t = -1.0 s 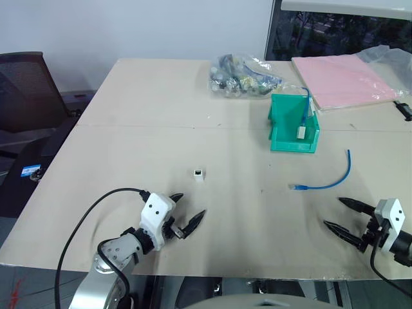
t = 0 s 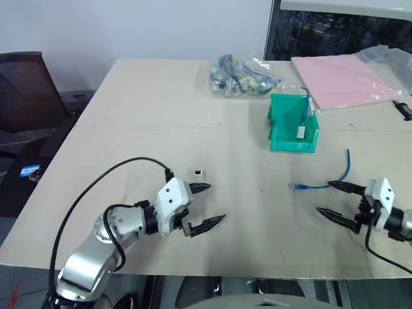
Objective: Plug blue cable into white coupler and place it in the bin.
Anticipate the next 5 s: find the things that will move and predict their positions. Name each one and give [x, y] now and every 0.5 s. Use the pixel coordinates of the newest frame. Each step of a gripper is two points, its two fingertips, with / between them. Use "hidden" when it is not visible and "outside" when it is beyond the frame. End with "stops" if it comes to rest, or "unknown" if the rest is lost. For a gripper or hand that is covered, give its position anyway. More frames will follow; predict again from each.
blue cable: [330, 183] [320, 183] [306, 182] [295, 182] [295, 182] [295, 182] [303, 170] [320, 158] [326, 157] [331, 149] [342, 144]
left gripper: [212, 185]/[226, 215] [225, 178]/[237, 208] [230, 173]/[241, 201] [241, 166]/[249, 194] [249, 167]/[251, 194] [258, 179]/[259, 192] [270, 173]/[272, 177] [281, 167]/[281, 171] [288, 166]/[288, 169] [263, 147]/[272, 160] [213, 150]/[231, 158]
right gripper: [328, 183]/[316, 208] [308, 175]/[300, 202] [293, 172]/[288, 199] [292, 172]/[287, 201] [310, 187]/[297, 214] [314, 185]/[299, 212] [307, 205]/[295, 227] [293, 162]/[285, 177] [289, 157]/[286, 162] [298, 148]/[296, 151] [304, 144]/[302, 147]

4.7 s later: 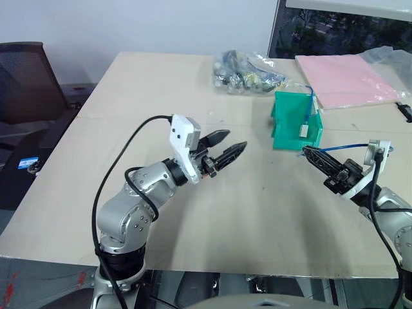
blue cable: [342, 147] [342, 142] [341, 141] [338, 143] [326, 137] [312, 141] [299, 145] [289, 146] [289, 140] [306, 112] [309, 95]
white coupler: hidden [199, 174] [204, 169] [212, 162] [239, 160] [246, 169] [252, 178] [255, 183] [255, 178] [268, 148] [284, 125]
left gripper: [230, 131]/[247, 142] [201, 163]/[220, 168] [197, 169]/[214, 172] [211, 160]/[223, 161] [245, 157]/[251, 163] [252, 168]/[257, 175] [260, 179]/[264, 187] [264, 186]/[268, 194] [265, 181]/[268, 194] [260, 150]/[268, 171] [246, 112]/[267, 130]
right gripper: [305, 146]/[302, 149] [304, 142]/[301, 146] [302, 142]/[299, 146] [298, 144]/[295, 148] [284, 145]/[281, 149] [274, 156]/[271, 161] [263, 167]/[261, 173] [256, 174]/[254, 180] [256, 166]/[254, 172] [271, 132]/[269, 137] [294, 101]/[286, 108]

